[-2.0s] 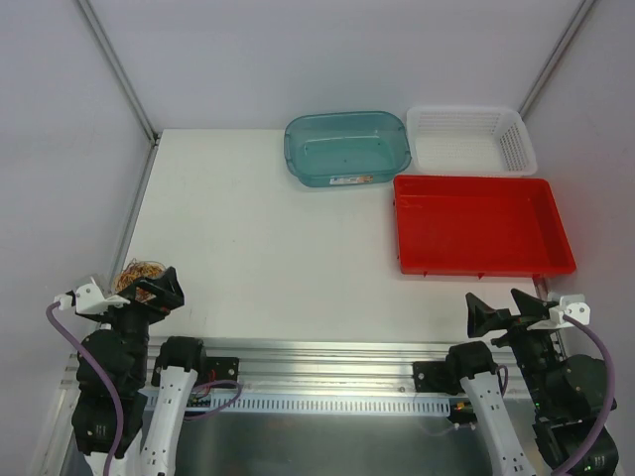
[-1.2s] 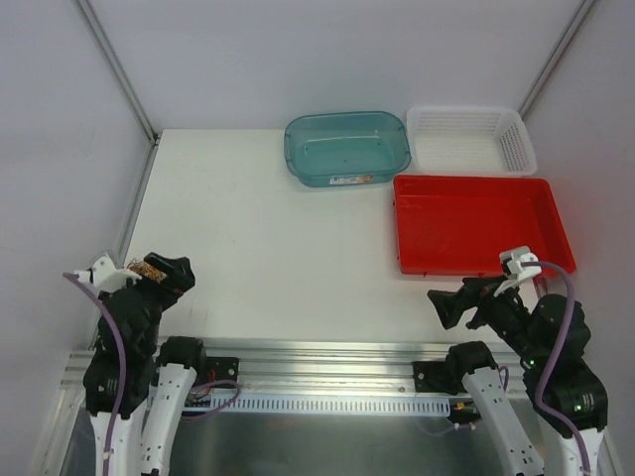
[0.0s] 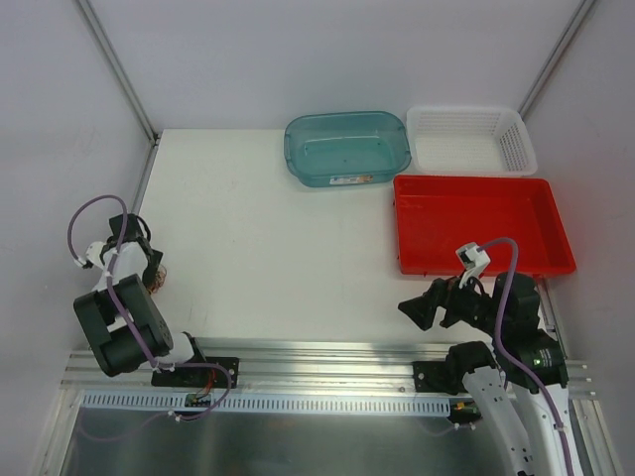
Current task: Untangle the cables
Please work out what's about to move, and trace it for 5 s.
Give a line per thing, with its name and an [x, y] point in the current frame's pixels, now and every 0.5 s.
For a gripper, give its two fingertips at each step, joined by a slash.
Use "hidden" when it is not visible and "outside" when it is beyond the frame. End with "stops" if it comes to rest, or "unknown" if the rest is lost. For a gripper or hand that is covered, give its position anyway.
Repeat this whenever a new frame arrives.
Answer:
tangled yellow and dark cable bundle: [145, 277] [157, 260] [264, 251] [298, 271] [305, 276] [305, 275] [306, 274] [305, 271] [301, 264] [272, 261] [274, 267]
thin red cable: [147, 278] [159, 261] [266, 251] [300, 271] [306, 275] [306, 274] [307, 273] [306, 270] [303, 260] [287, 249] [287, 259]
robot's left gripper: [138, 303]/[151, 271] [163, 270]/[165, 268] [257, 263]/[259, 263] [273, 269]/[295, 278] [264, 290]/[288, 289] [272, 285]/[294, 279] [274, 291]/[296, 282] [285, 282]/[289, 279] [276, 280]/[276, 279] [231, 281]/[231, 281] [215, 289]/[231, 276]
robot's right gripper: [400, 304]/[424, 294] [400, 305]/[424, 295] [400, 292]/[424, 283] [357, 284]/[383, 277] [331, 270]/[344, 267] [311, 261]/[317, 259] [312, 264]/[312, 264] [302, 266]/[302, 266] [318, 239]/[318, 239] [336, 214]/[336, 214] [336, 259]/[336, 259]

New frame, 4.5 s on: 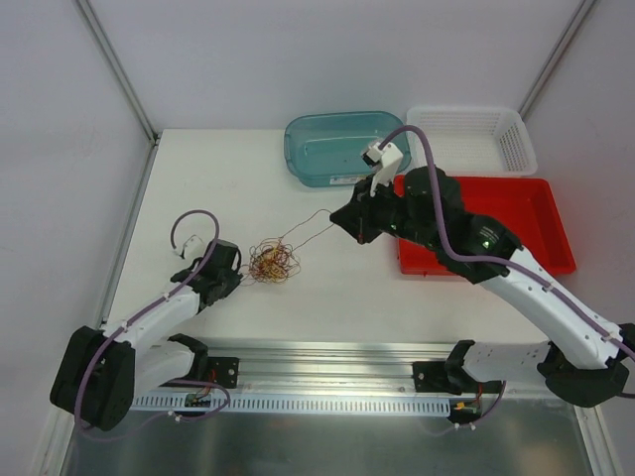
tangled yellow and dark cable bundle: [272, 261] [274, 266] [276, 272] [274, 275] [249, 267] [222, 254] [210, 252] [198, 250] [195, 245] [205, 246] [208, 247]
thin red cable: [287, 249] [287, 259] [287, 269] [286, 274] [293, 262] [318, 248] [332, 249] [328, 267] [287, 270] [283, 274] [285, 278]
robot's left gripper: [233, 281]/[234, 280] [217, 288]/[228, 279] [247, 273]/[278, 265] [259, 272]/[293, 271] [247, 262]/[260, 259] [213, 253]/[228, 245] [197, 255]/[216, 245] [182, 252]/[193, 246] [180, 238]/[186, 235] [198, 240]/[204, 238] [207, 244]/[212, 241]
robot's right gripper: [333, 215]/[333, 215] [337, 257]/[337, 257] [327, 264]/[327, 264] [325, 267]/[325, 267] [348, 265]/[348, 265] [401, 254]/[401, 254] [421, 250]/[421, 250] [437, 246]/[437, 246] [346, 234]/[346, 234] [314, 262]/[335, 251] [237, 293]/[252, 279]

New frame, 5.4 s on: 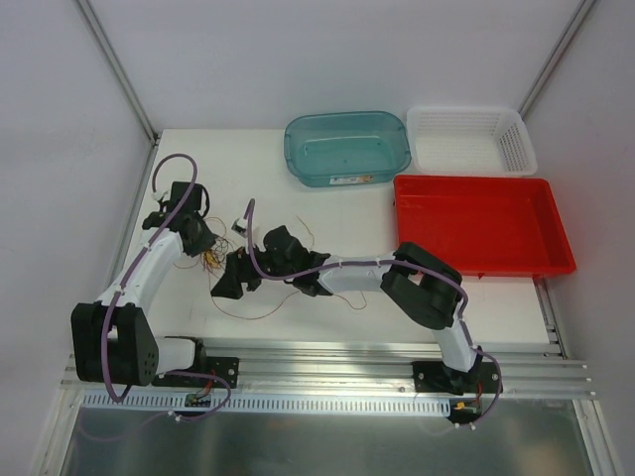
tangled yellow and dark cable bundle: [210, 249] [211, 249] [214, 247] [228, 241] [229, 244] [227, 246] [225, 248] [226, 258] [221, 263] [218, 263] [216, 262]
thin red cable: [287, 282] [287, 282] [288, 281] [292, 278] [292, 278] [292, 279] [292, 279] [299, 283] [308, 285] [314, 282] [311, 281]
robot's left gripper: [203, 248]/[208, 245] [203, 250]/[207, 247] [208, 243]/[213, 240] [223, 240]/[228, 237] [221, 242]/[226, 239] [220, 243]/[225, 240] [214, 244]/[221, 240] [213, 254]/[221, 250] [207, 257]/[211, 255] [199, 256]/[202, 254] [194, 255]/[196, 254]
robot's right gripper: [212, 293]/[225, 281] [207, 292]/[219, 281] [207, 286]/[216, 277] [228, 287]/[235, 279] [224, 281]/[231, 273] [217, 274]/[222, 267] [220, 272]/[220, 272] [238, 279]/[238, 279] [261, 290]/[261, 290] [277, 295]/[277, 295] [298, 307]/[299, 306]

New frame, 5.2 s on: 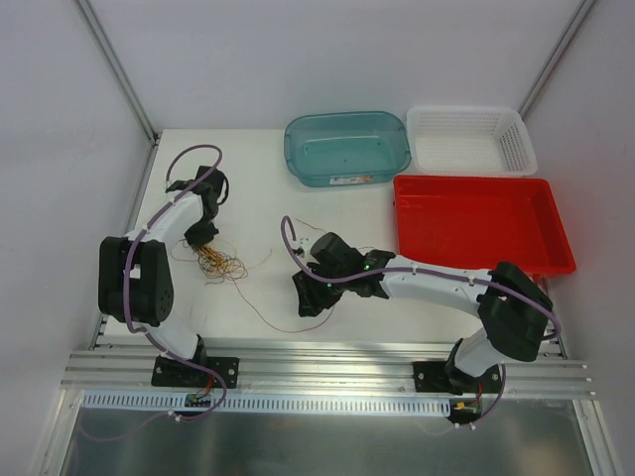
tangled yellow and dark cable bundle: [215, 261] [217, 259] [219, 260] [223, 264] [226, 265] [224, 263] [222, 262] [222, 261] [226, 262] [230, 263] [224, 258]
thin red cable: [309, 281] [309, 281] [309, 281] [315, 280] [323, 274] [325, 273] [326, 272] [325, 271] [324, 272] [331, 271] [350, 274]
robot's left gripper: [194, 249]/[196, 248] [199, 246]/[201, 245] [201, 245]/[203, 245] [201, 252]/[204, 250] [196, 253]/[201, 251] [191, 259]/[196, 257] [169, 250]/[195, 234] [177, 253]/[208, 231] [211, 268]/[234, 252] [223, 264]/[225, 262] [204, 258]/[205, 257]
robot's right gripper: [300, 313]/[310, 305] [261, 306]/[275, 291] [248, 307]/[251, 305] [271, 296]/[271, 296] [311, 295]/[311, 295] [342, 281]/[342, 281] [343, 280]/[343, 280] [331, 278]/[331, 278] [323, 286]/[323, 286] [341, 288]/[341, 288] [417, 272]/[417, 272]

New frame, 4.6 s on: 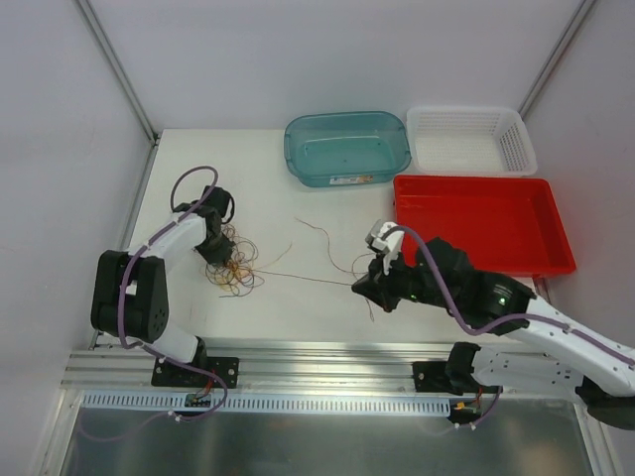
tangled yellow and dark cable bundle: [230, 263] [222, 257] [215, 251] [211, 249] [222, 258] stops
thin red cable: [334, 271] [354, 274] [374, 278] [390, 284] [387, 297] [388, 299] [395, 296] [399, 297] [366, 295] [341, 260] [334, 242]
robot's left gripper: [221, 264]/[223, 262] [197, 255]/[198, 254] [176, 250]/[178, 249] [205, 250]/[207, 248] [201, 268]/[226, 255] [198, 263]/[228, 249] stops
robot's right gripper: [354, 286]/[354, 286] [430, 270]/[430, 270] [458, 269]/[458, 269] [364, 265]/[364, 265] [357, 294]/[370, 288] [362, 285]/[395, 279] [392, 289]/[425, 294] [398, 296]/[427, 304] [383, 303]/[383, 303] [327, 258]/[327, 258] [349, 211]/[349, 211]

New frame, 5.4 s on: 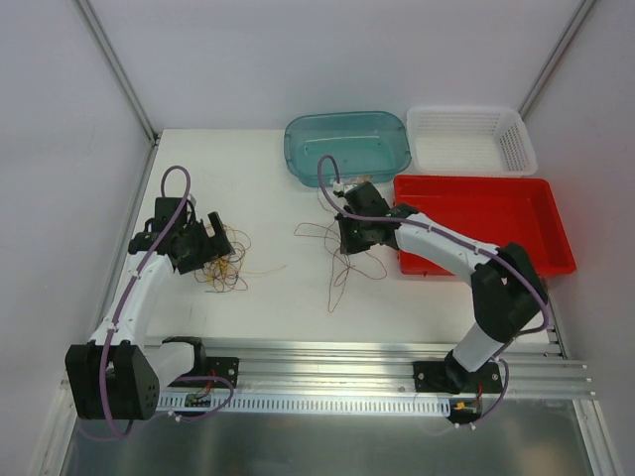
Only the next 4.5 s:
thin red cable: [337, 249] [328, 258] [321, 263] [321, 263] [322, 263] [322, 266] [316, 273] [318, 275] stops
robot's left gripper: [204, 264]/[233, 251] [204, 264]/[234, 251] [205, 265]/[234, 251] [213, 264]/[241, 252] [238, 265]/[265, 256] [265, 284]/[289, 273] [277, 288]/[297, 276] [288, 280]/[289, 280] [293, 277]/[294, 277] [298, 274]/[298, 274]
robot's right gripper: [342, 250]/[342, 250] [330, 261]/[341, 257] [327, 264]/[349, 254] [332, 254]/[358, 243] [332, 256]/[356, 250] [334, 260]/[334, 260] [316, 272]/[316, 272] [311, 280]/[311, 280] [302, 280]/[308, 281] [293, 283]/[306, 282]

